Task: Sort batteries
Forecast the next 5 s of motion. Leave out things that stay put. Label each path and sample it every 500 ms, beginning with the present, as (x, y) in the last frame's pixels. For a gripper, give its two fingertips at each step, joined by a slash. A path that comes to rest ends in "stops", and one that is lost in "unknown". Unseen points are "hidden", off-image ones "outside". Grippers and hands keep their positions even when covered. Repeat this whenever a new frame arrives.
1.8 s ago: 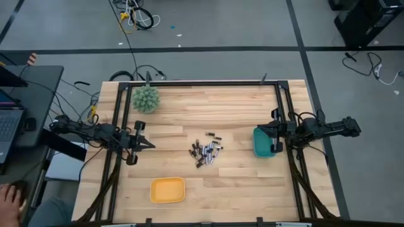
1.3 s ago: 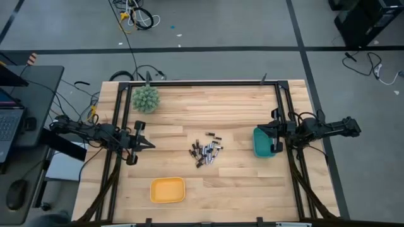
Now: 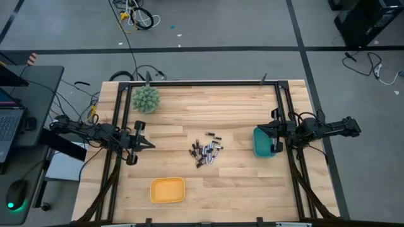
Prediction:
robot's left gripper: (155, 147)/(155, 148) (155, 147)/(155, 148) (155, 147)/(155, 148) (156, 142)/(156, 143) (156, 142)/(156, 142) (156, 141)/(156, 142) (154, 141)/(154, 141) (138, 140)/(138, 140) (134, 137)/(133, 137) (156, 130)/(156, 130) (172, 130)/(172, 131)
robot's right gripper: (258, 126)/(258, 126) (258, 126)/(258, 126) (258, 126)/(258, 126) (258, 126)/(258, 126) (258, 126)/(258, 126) (258, 126)/(258, 126) (258, 126)/(258, 126) (259, 125)/(259, 125) (261, 124)/(261, 124) (267, 124)/(267, 124) (258, 120)/(258, 120)

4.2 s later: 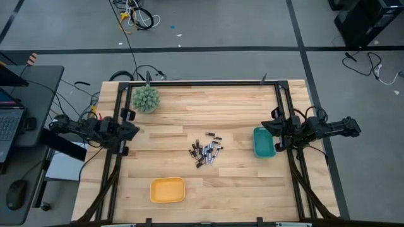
robot's left gripper: (141, 129)/(141, 129) (165, 131)/(165, 131) (172, 132)/(172, 132) (178, 137)/(178, 137) (181, 141)/(181, 142) (176, 155)/(176, 156) (184, 147)/(184, 147) (191, 146)/(191, 147) (190, 150)/(190, 150) stops
robot's right gripper: (263, 122)/(263, 122) (266, 122)/(266, 122) (249, 119)/(249, 119) (237, 125)/(237, 125) (235, 128)/(235, 128) (232, 129)/(232, 129) (222, 126)/(222, 126) (223, 129)/(223, 129) (223, 130)/(223, 130) (224, 131)/(224, 131) (225, 134)/(225, 132)

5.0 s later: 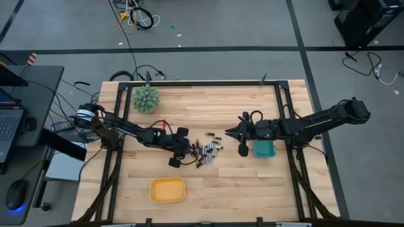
robot's left gripper: (192, 149)/(191, 152) (192, 148)/(191, 151) (201, 145)/(201, 148) (206, 144)/(207, 147) (205, 146)/(206, 149) (191, 152)/(191, 155) (189, 149)/(188, 151) (189, 149)/(188, 152) (186, 148)/(185, 151) (190, 149)/(189, 152) (190, 147)/(189, 152)
robot's right gripper: (225, 134)/(225, 132) (225, 136)/(226, 132) (226, 136)/(226, 132) (239, 138)/(239, 134) (238, 139)/(238, 135) (236, 139)/(236, 136) (236, 139)/(236, 135) (235, 137)/(235, 133) (229, 137)/(230, 133) stops

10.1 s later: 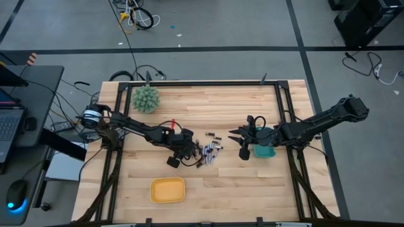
robot's left gripper: (190, 150)/(188, 155) (191, 150)/(189, 154) (189, 152)/(188, 154) (189, 152)/(188, 154) (187, 153)/(186, 154) (181, 155)/(180, 156) (162, 161)/(162, 161) (134, 150)/(135, 151) (129, 155)/(132, 156) (128, 157)/(131, 158) (120, 159)/(124, 159)

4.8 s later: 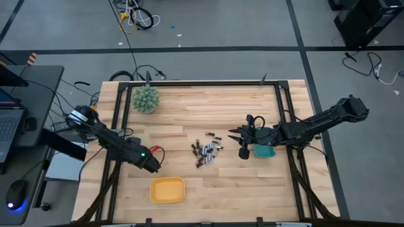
robot's left gripper: (126, 157)/(129, 158) (119, 156)/(122, 156) (127, 158)/(130, 158) (127, 154)/(129, 155) (125, 156)/(125, 156) (119, 158)/(119, 158) (123, 162)/(123, 162) (127, 162)/(127, 162) (124, 163)/(124, 163) (121, 162)/(121, 162) (120, 161)/(120, 161)

